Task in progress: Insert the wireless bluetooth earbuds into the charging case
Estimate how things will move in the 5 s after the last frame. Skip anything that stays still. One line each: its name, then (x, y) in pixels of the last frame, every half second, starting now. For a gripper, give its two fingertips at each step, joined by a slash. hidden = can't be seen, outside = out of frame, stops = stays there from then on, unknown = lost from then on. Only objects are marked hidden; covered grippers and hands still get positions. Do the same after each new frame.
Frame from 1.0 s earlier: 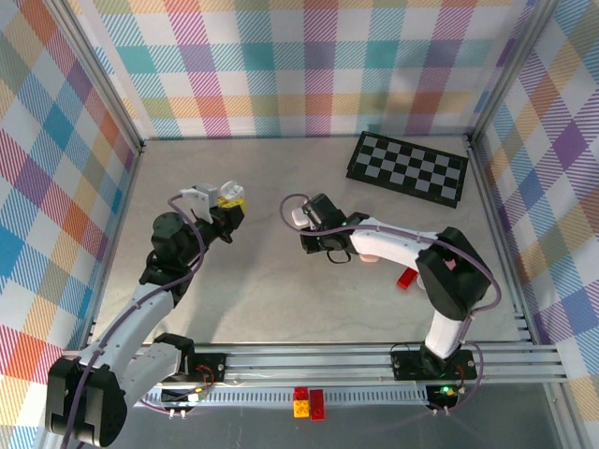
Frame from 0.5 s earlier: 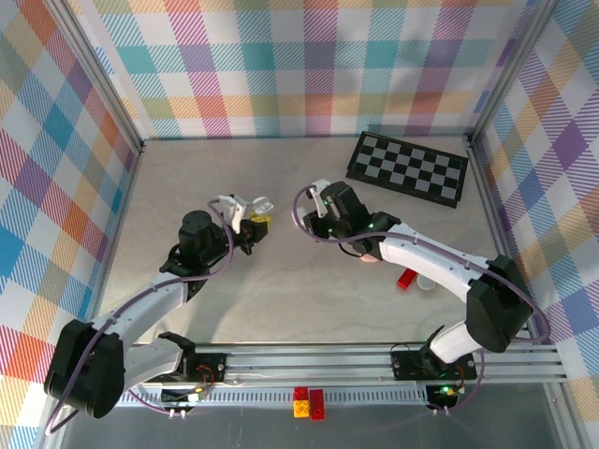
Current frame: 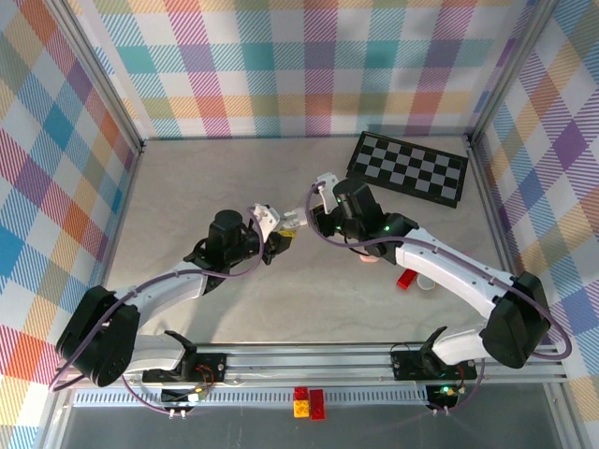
round white earbud charging case: (290, 222) (294, 224) (295, 225) (295, 226) (295, 227) (294, 229) (295, 229) (303, 223) (300, 224) (300, 226) (303, 229)
robot's left gripper: (291, 229)/(295, 234) (299, 232)/(301, 236) (301, 232)/(304, 237) (301, 234)/(304, 239) (301, 235)/(304, 240) (301, 238)/(303, 243) (301, 238)/(304, 243) (305, 231)/(308, 236) (302, 230)/(305, 235) (301, 231)/(304, 236) (301, 235)/(303, 240)
robot's right gripper: (308, 213)/(313, 210) (304, 218)/(309, 215) (301, 219)/(306, 216) (301, 221)/(305, 217) (300, 224)/(304, 220) (297, 230)/(301, 225) (294, 233)/(300, 226) (310, 231)/(320, 219) (306, 206)/(321, 201) (301, 211)/(314, 211) (310, 221)/(324, 220)

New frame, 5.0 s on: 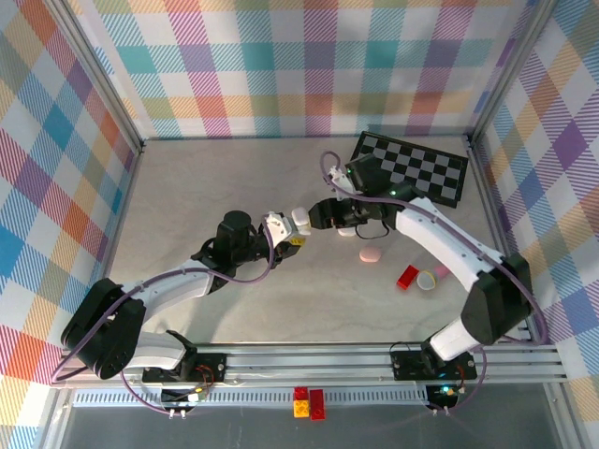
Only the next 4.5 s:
round white earbud charging case: (303, 229) (308, 237) (310, 240) (311, 239) (315, 240) (320, 248) (324, 256) (329, 263) stops
robot's left gripper: (301, 235)/(303, 240) (307, 242)/(308, 248) (310, 246)/(311, 252) (311, 244)/(312, 249) (299, 223)/(313, 254) (278, 236)/(297, 265) (275, 240)/(293, 269) (254, 228)/(278, 252) (197, 230)/(230, 234) (192, 222)/(223, 220)
robot's right gripper: (310, 221)/(324, 220) (317, 241)/(326, 221) (313, 248)/(314, 233) (314, 243)/(314, 239) (323, 237)/(325, 234) (324, 241)/(327, 241) (318, 258)/(328, 261) (343, 223)/(373, 225) (390, 228)/(422, 225) (395, 219)/(425, 218)

